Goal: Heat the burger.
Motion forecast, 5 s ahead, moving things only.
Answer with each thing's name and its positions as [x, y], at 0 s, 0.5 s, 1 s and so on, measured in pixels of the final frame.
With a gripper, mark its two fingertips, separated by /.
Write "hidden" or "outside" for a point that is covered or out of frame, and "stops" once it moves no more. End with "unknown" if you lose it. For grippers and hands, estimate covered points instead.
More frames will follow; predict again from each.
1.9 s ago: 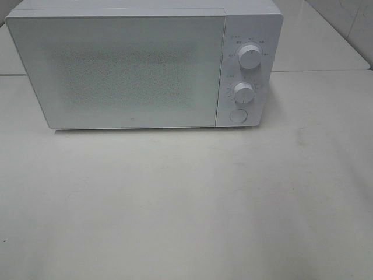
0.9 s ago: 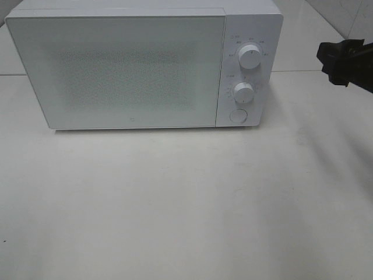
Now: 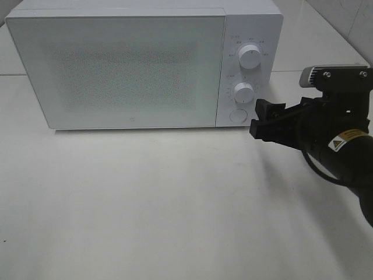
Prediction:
right gripper: [258, 111]/[262, 107] [252, 120]/[256, 115] [253, 126]/[257, 122] [260, 130]/[262, 126] [266, 135]/[267, 130] [260, 139]/[260, 134] [247, 136]/[247, 131] [237, 125]/[237, 120] [236, 121]/[236, 116] [241, 119]/[241, 114] [240, 121]/[240, 116]

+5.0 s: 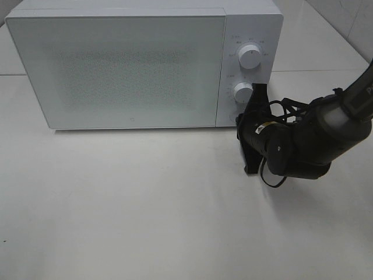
white microwave door: [122, 71] [118, 81] [115, 92] [99, 107] [75, 126] [56, 142] stops
right gripper: [240, 121]/[240, 116] [238, 120]/[238, 115] [237, 118]/[237, 114] [238, 118]/[238, 113] [239, 117]/[239, 113] [240, 119]/[240, 115] [240, 129]/[240, 125] [239, 140]/[241, 136] [229, 155]/[231, 150] [225, 164]/[227, 158] [243, 171]/[242, 156]

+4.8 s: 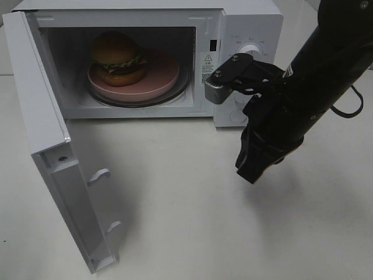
pink plate: [133, 75] [133, 75] [133, 75] [133, 75] [133, 75] [133, 75] [133, 75] [137, 75] [142, 76] [146, 77] [140, 83]
burger with lettuce and cheese: [118, 59] [118, 59] [118, 59] [118, 59] [118, 59] [118, 59] [118, 59] [122, 58] [129, 57] [134, 57] [131, 61]
right gripper: [241, 168]/[243, 160] [246, 176]/[241, 148] [252, 190]/[242, 123] [240, 158]/[232, 94] [194, 135]/[188, 76] [169, 125]/[164, 70] [153, 118]/[149, 66] [148, 110]/[145, 69] [148, 101]/[146, 76] [148, 93]/[147, 81] [148, 90]/[145, 79]

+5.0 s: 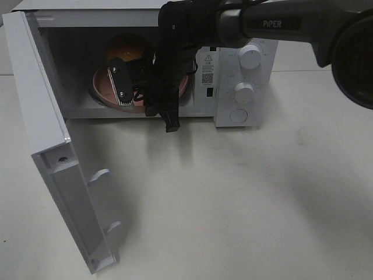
pink plate: [140, 83] [136, 94] [144, 98] [148, 99] [161, 99] [185, 107] [212, 125] [244, 143] [294, 154] [353, 150] [372, 146]
burger with lettuce and cheese: [131, 61] [123, 73] [127, 79] [131, 79] [145, 75] [167, 80] [191, 95] [222, 110] [272, 117] [338, 116] [372, 110]
right gripper: [148, 90]/[145, 79] [156, 84]/[149, 71] [163, 83]/[157, 70] [173, 81]/[167, 69] [192, 81]/[187, 69] [220, 89]/[215, 76] [253, 108]/[248, 95] [293, 128]/[288, 114] [341, 139]/[336, 124] [372, 137]/[372, 124] [372, 139]/[372, 126]

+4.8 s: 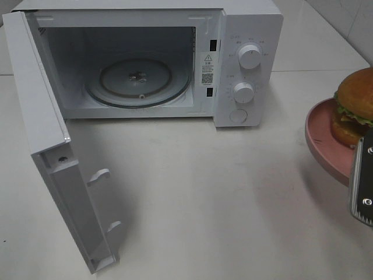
pink plate: [372, 145] [372, 149] [372, 160] hidden hidden hidden hidden [372, 187] stops
right gripper: [372, 134]/[372, 121] [372, 146]/[372, 134] [372, 160]/[372, 149] [372, 169]/[372, 158] [372, 178]/[372, 168] [372, 187]/[372, 176] [372, 198]/[372, 182] [361, 195]/[372, 174] [350, 190]/[372, 166] [372, 182]/[372, 160] outside

